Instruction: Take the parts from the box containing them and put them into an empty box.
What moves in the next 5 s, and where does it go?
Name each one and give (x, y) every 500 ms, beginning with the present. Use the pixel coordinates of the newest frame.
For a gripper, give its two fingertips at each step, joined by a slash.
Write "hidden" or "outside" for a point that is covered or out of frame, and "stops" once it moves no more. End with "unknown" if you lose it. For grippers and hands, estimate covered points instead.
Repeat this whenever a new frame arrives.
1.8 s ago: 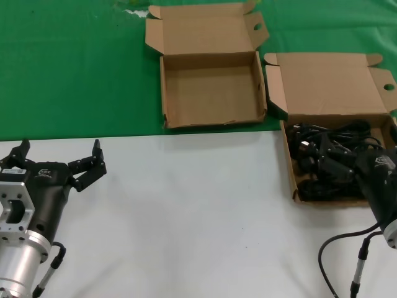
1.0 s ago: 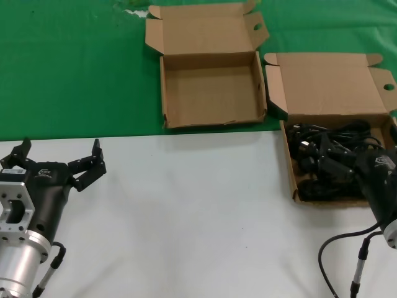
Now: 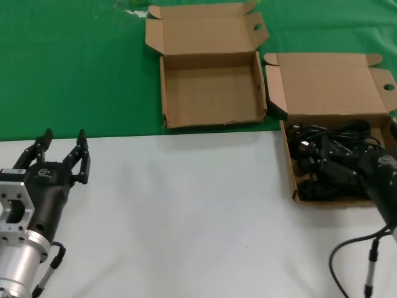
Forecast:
bundled black power cord: (349, 158) (349, 158) (349, 158) (349, 158) (350, 157) (350, 156) (350, 151) (347, 132) (343, 112) (309, 92) (263, 79)
robot's left gripper: (47, 132)/(82, 133) (59, 130)/(72, 130) (63, 130)/(68, 130) stops
robot's right gripper: (327, 138)/(392, 125) (328, 164)/(382, 126) (356, 191)/(387, 133) (365, 185)/(389, 127) (357, 178)/(377, 131) (358, 172)/(371, 139) (362, 163)/(367, 151) (368, 152)/(370, 147) (359, 115)/(361, 110) (312, 89)/(313, 83) (262, 82)/(263, 76)

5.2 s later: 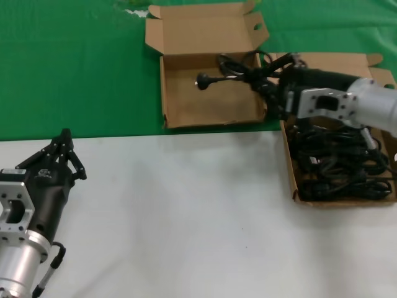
bundled black power cord: (247, 76) (229, 77) (224, 82) (222, 84) stops
robot's left gripper: (64, 130)/(68, 130) (64, 130)/(68, 130) (64, 130)/(68, 130) (64, 130)/(68, 130) (64, 130)/(68, 130) (64, 130)/(68, 130) (62, 130)/(70, 130) (53, 131)/(78, 131) (40, 134)/(88, 135) (30, 138)/(95, 139) (27, 139)/(96, 140)
robot's right gripper: (248, 81)/(249, 75) (219, 82)/(219, 77) (212, 85)/(212, 80) (214, 89)/(214, 80) (220, 78)/(223, 51) (243, 69)/(258, 22) (247, 81)/(272, 24) (256, 94)/(295, 43) (271, 105)/(321, 64) (291, 117)/(350, 88) (317, 129)/(381, 115)

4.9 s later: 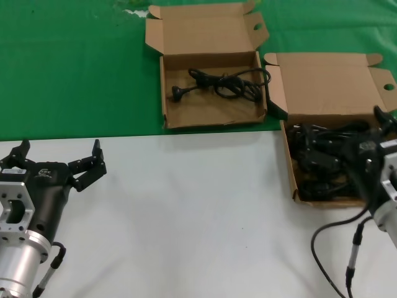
robot's right gripper: (311, 127)/(375, 109) (329, 134)/(396, 126) stops

